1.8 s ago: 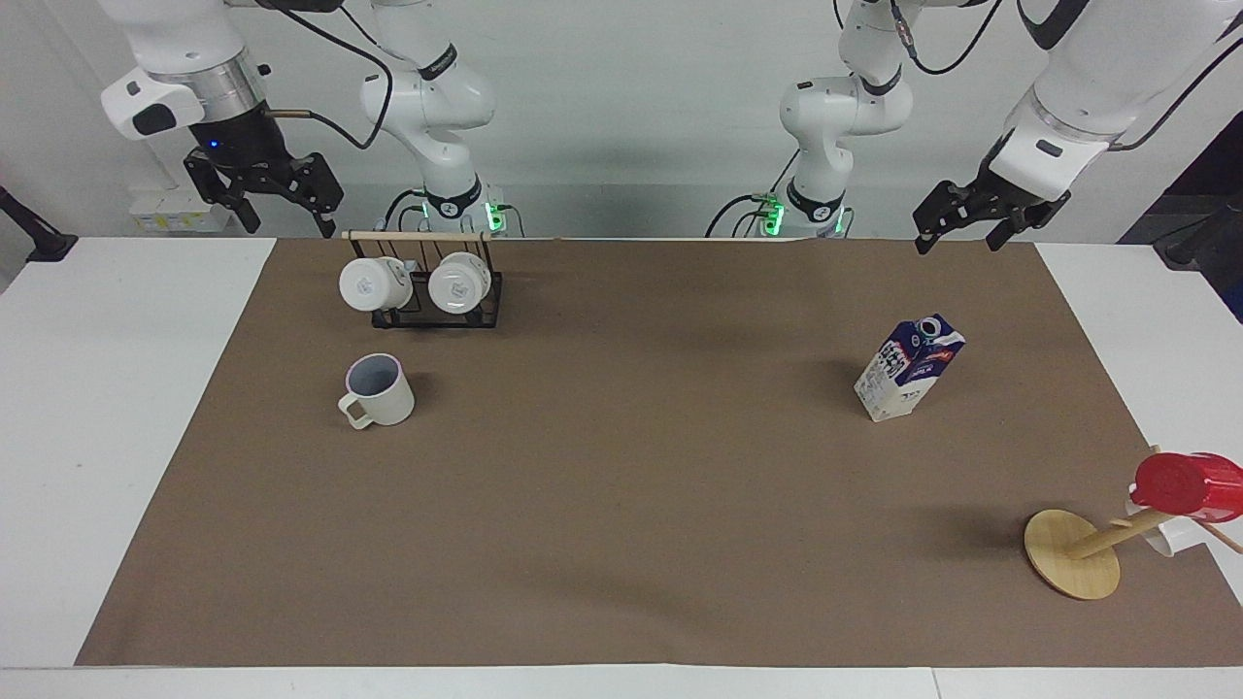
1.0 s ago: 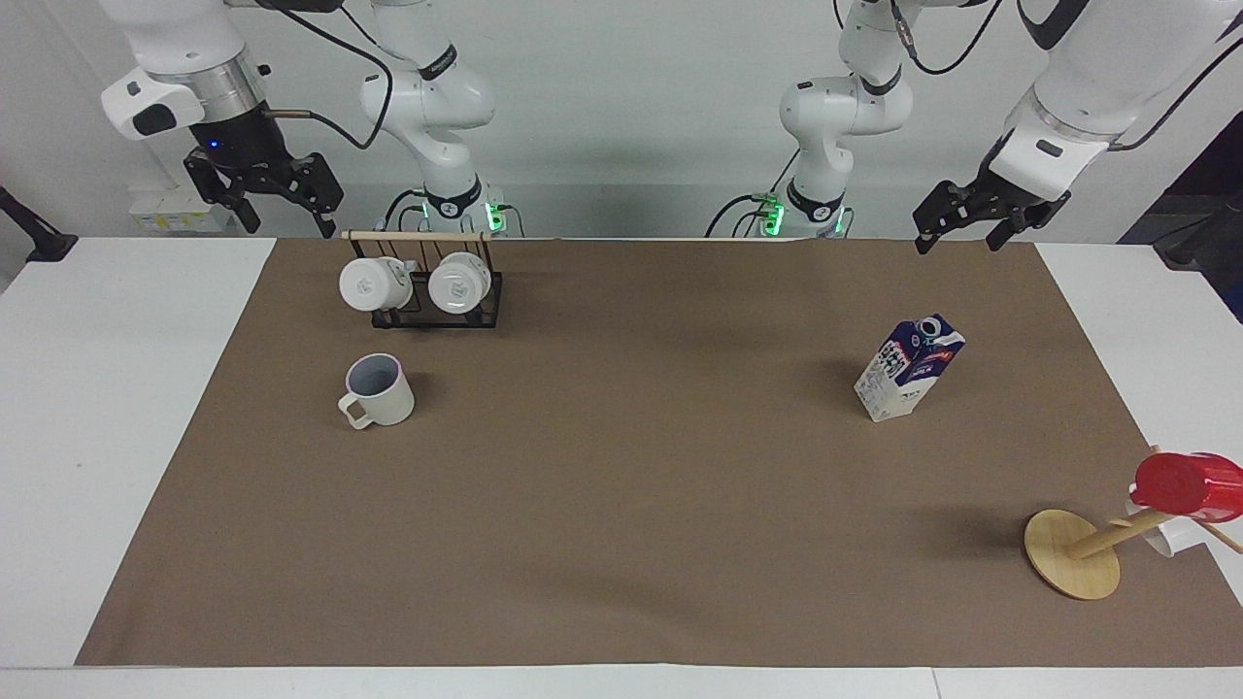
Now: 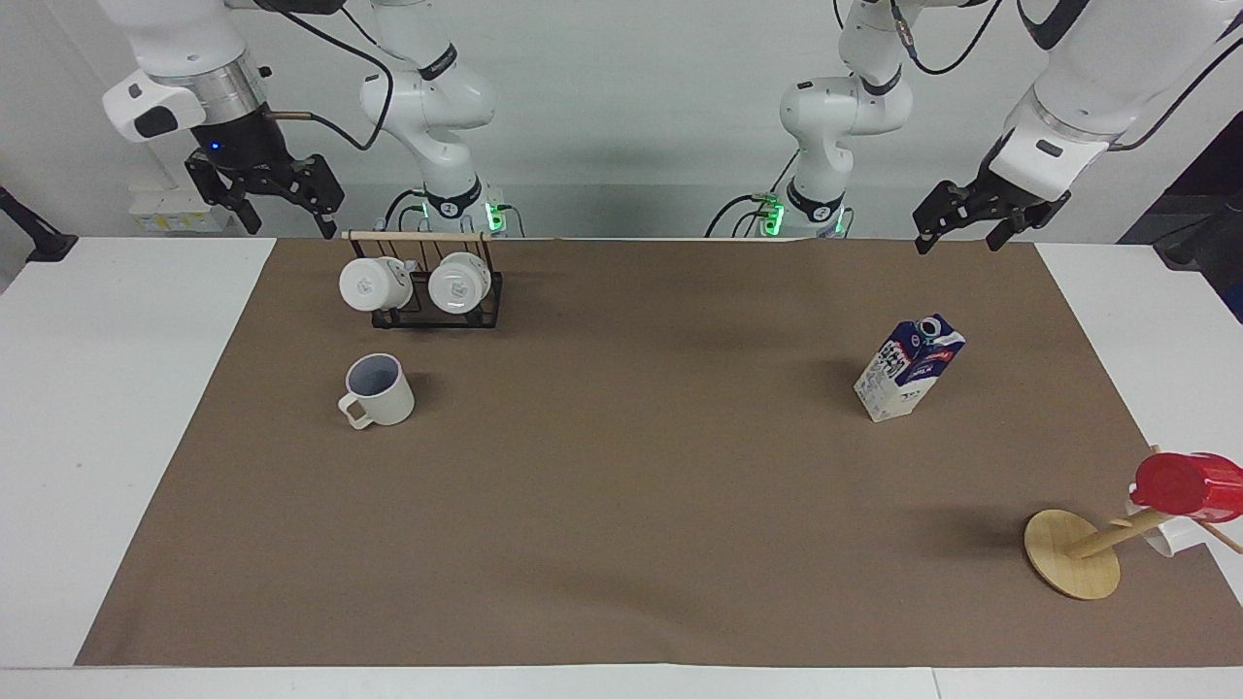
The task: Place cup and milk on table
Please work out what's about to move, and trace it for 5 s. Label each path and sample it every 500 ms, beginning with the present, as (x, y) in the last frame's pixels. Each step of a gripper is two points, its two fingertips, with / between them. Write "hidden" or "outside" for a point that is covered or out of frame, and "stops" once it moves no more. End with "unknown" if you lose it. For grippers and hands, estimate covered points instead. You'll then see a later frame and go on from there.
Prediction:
robot's right gripper: (257, 229)/(327, 234) (257, 229)/(327, 234) (257, 229)/(327, 234) (257, 229)/(327, 234) (258, 230)/(328, 235) (266, 253)/(336, 257) (305, 294)/(370, 297) (343, 352)/(402, 353) (370, 384)/(426, 384) (375, 397)/(430, 395) (391, 400)/(419, 399)

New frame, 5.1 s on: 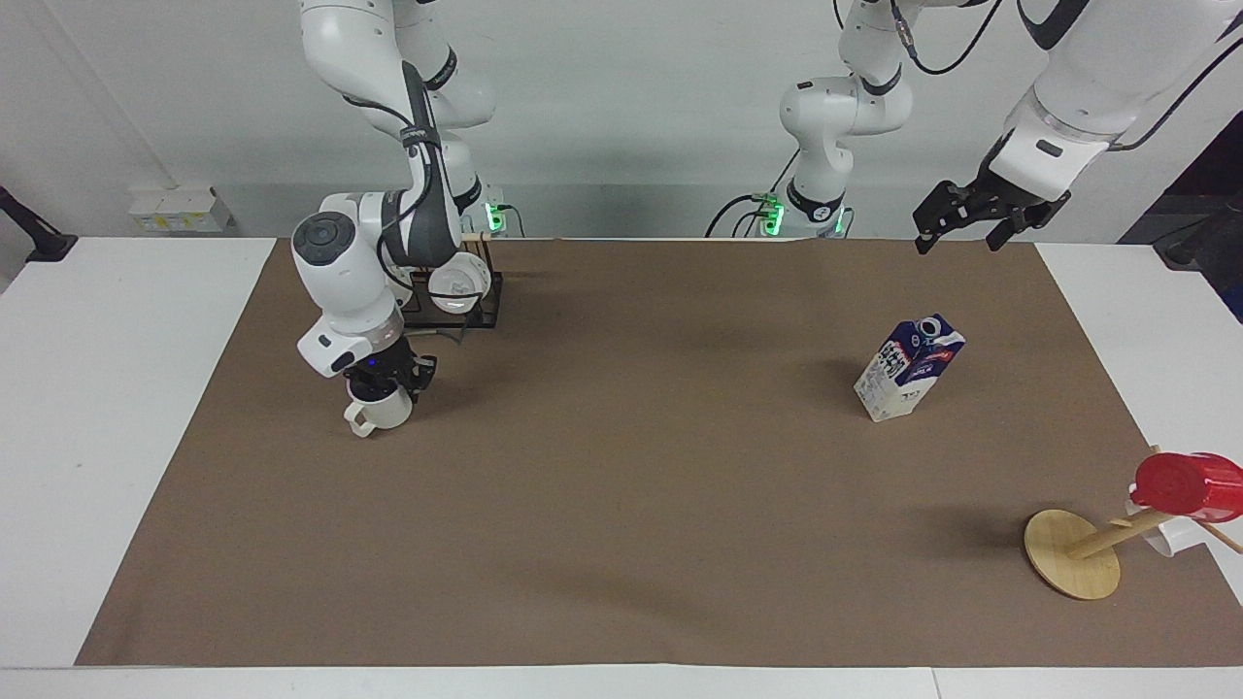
white mug with dark interior: (379, 396) (379, 408) (386, 413) (468, 395) (551, 391) (603, 396) (617, 395) stops
blue and white milk carton: (909, 367) (909, 367) (909, 367) (909, 367) (909, 367) (909, 367) (909, 367) (909, 367) (909, 367) (913, 364) (876, 363)
robot's left gripper: (925, 248)/(991, 244) (925, 248)/(991, 244) (925, 248)/(991, 244) (925, 248)/(991, 244) (926, 246)/(992, 241) (936, 252)/(1002, 246) (923, 265)/(987, 260) (904, 312)/(963, 307) (906, 340)/(961, 334) (913, 344)/(945, 341) (897, 343)/(926, 339)
robot's right gripper: (395, 400)/(416, 400) (402, 405)/(405, 405) (406, 413)/(409, 413) (493, 395)/(496, 396) (576, 394)/(579, 395) (629, 403)/(631, 405) (642, 401)/(644, 402) (644, 400)/(649, 403) (627, 389)/(666, 411) (601, 352)/(651, 374) (497, 344)/(556, 359)

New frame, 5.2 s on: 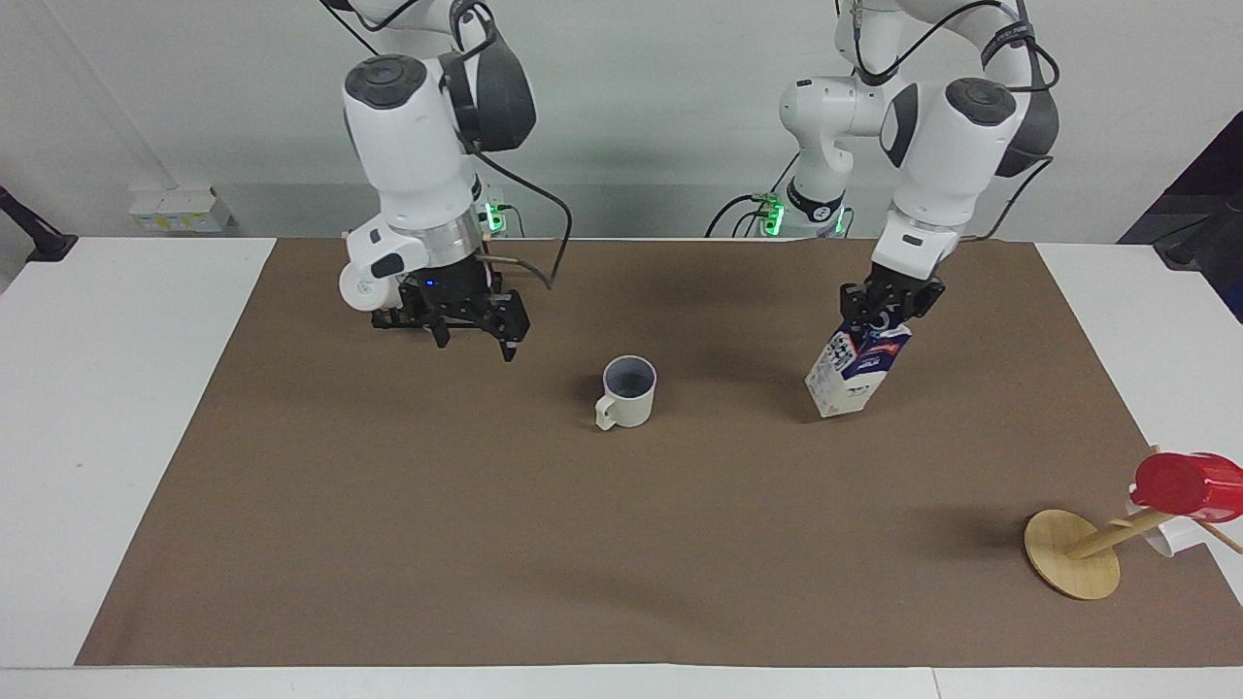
blue and white milk carton: (858, 363) (743, 346) (715, 358) (713, 363) (722, 369) stops
robot's left gripper: (859, 340)/(888, 336) (733, 319)/(762, 317) (703, 342)/(732, 339) (704, 345)/(733, 342) (714, 350)/(743, 346) (716, 353)/(745, 349) (710, 354)/(759, 347) (772, 295)/(837, 290) (891, 269)/(960, 268) (913, 238)/(981, 236) (913, 232)/(981, 231)
robot's right gripper: (451, 344)/(512, 356) (365, 313)/(431, 321) (308, 270)/(378, 273) (254, 240)/(325, 242) (247, 212)/(317, 215) (261, 219)/(331, 224) stops

